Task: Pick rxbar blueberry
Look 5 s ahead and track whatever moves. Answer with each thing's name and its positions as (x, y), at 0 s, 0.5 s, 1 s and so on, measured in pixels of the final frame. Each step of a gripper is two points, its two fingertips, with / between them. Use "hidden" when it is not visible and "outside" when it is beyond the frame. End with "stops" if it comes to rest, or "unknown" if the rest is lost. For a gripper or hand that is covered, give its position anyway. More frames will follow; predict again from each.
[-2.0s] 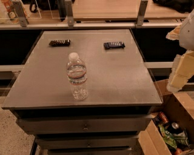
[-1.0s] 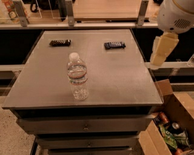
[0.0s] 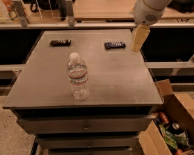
robot gripper: (134, 53)/(131, 12) (129, 51)/(127, 13) (125, 50)/(124, 15) (126, 48)/(125, 15) (127, 47)/(126, 16) (128, 47)/(127, 17) (128, 49)/(126, 20) (126, 50)/(124, 23) (124, 51)/(123, 26) (122, 52)/(121, 29) (121, 51)/(120, 31)

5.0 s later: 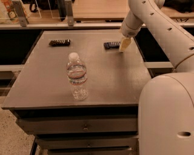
robot gripper: (121, 51)/(120, 31) (120, 51)/(120, 30) (120, 51)/(119, 30) (120, 51)/(119, 30) (120, 50)/(119, 31) (121, 46)/(121, 36) (122, 44)/(122, 41) stops

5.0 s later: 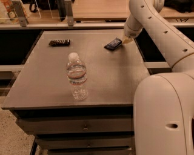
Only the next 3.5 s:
dark blue snack bar: (113, 44) (112, 43) (112, 42) (113, 40) (113, 37) (112, 32) (109, 30) (108, 30)
robot gripper: (123, 43)/(122, 41) (121, 40)/(120, 38) (119, 37)/(119, 35) (118, 32)/(117, 30) (117, 27)/(116, 25) (115, 22)/(114, 20) (113, 19)/(112, 17) (112, 19)/(111, 17)

